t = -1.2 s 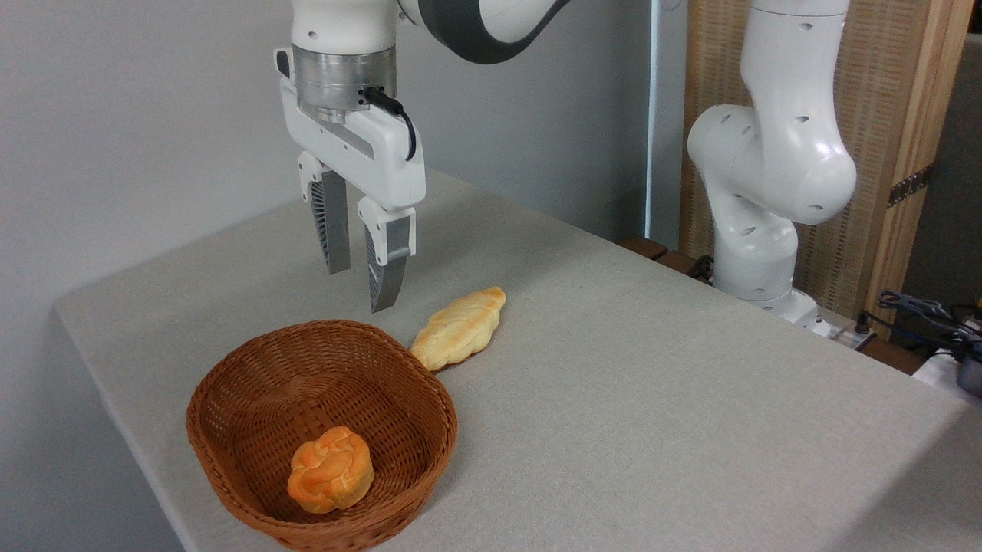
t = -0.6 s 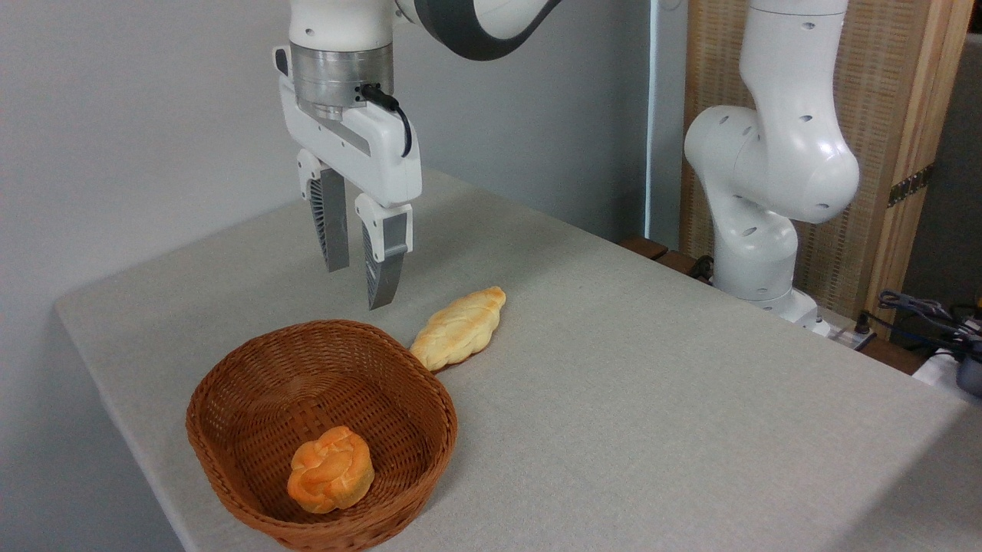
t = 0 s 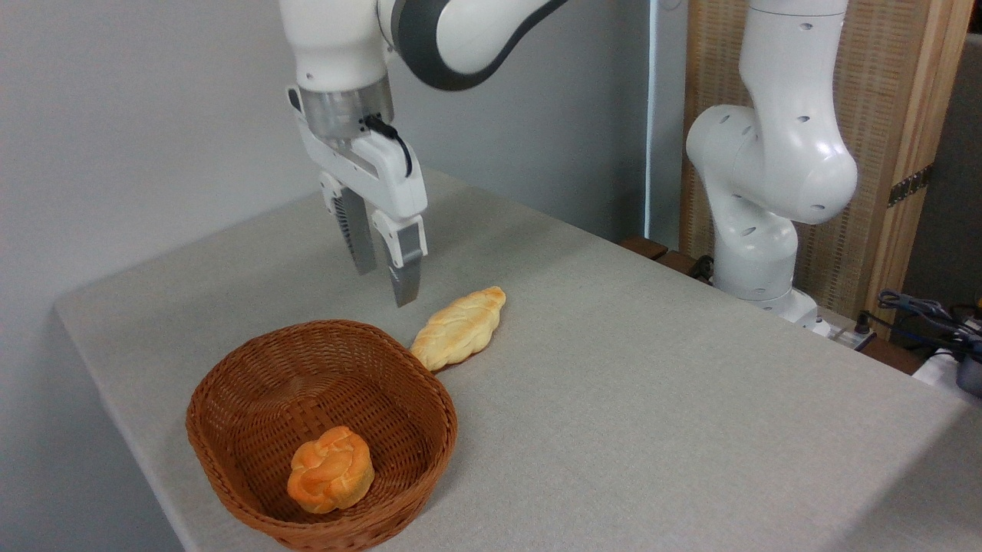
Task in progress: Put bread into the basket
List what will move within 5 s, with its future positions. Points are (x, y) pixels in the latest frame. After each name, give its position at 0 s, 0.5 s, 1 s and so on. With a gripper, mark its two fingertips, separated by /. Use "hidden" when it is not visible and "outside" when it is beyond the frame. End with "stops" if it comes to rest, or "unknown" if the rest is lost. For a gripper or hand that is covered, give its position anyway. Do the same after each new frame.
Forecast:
long pale bread: (459, 328) (459, 328) (459, 328) (460, 331) (462, 331) (462, 329) (464, 321) (444, 291) (374, 275) (306, 304) (299, 324)
robot gripper: (367, 271)/(407, 302) (410, 291)/(456, 316) (425, 308)/(469, 331) (435, 320)/(475, 340) (440, 323)/(477, 342) (445, 324)/(472, 338) (451, 315)/(471, 327) (432, 283)/(452, 296) (366, 267)/(384, 282) (301, 295)/(317, 314) (297, 314)/(312, 333)

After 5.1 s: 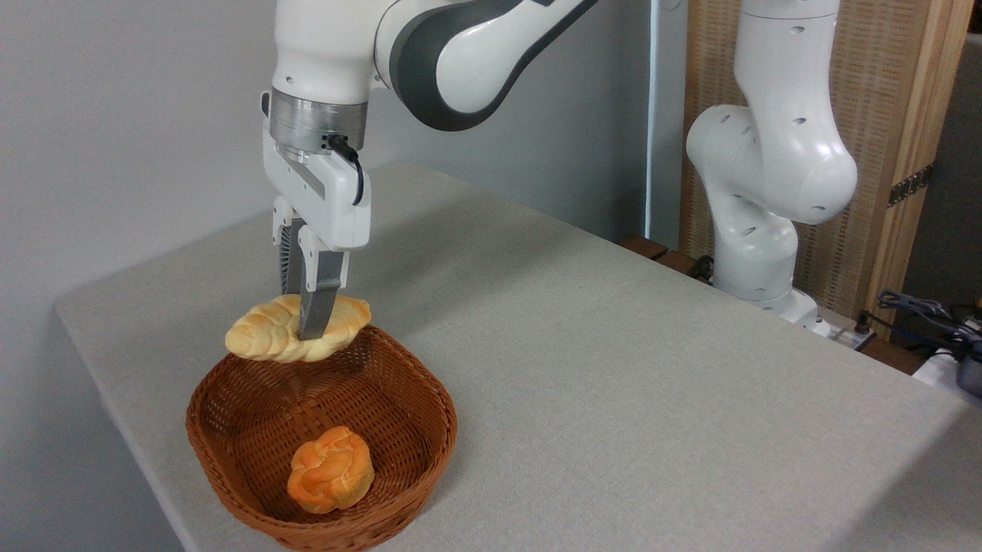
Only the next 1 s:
long pale bread: (298, 328) (299, 360) (301, 385)
robot gripper: (296, 317)/(311, 337) (307, 307)/(335, 336) (316, 299)/(354, 336)

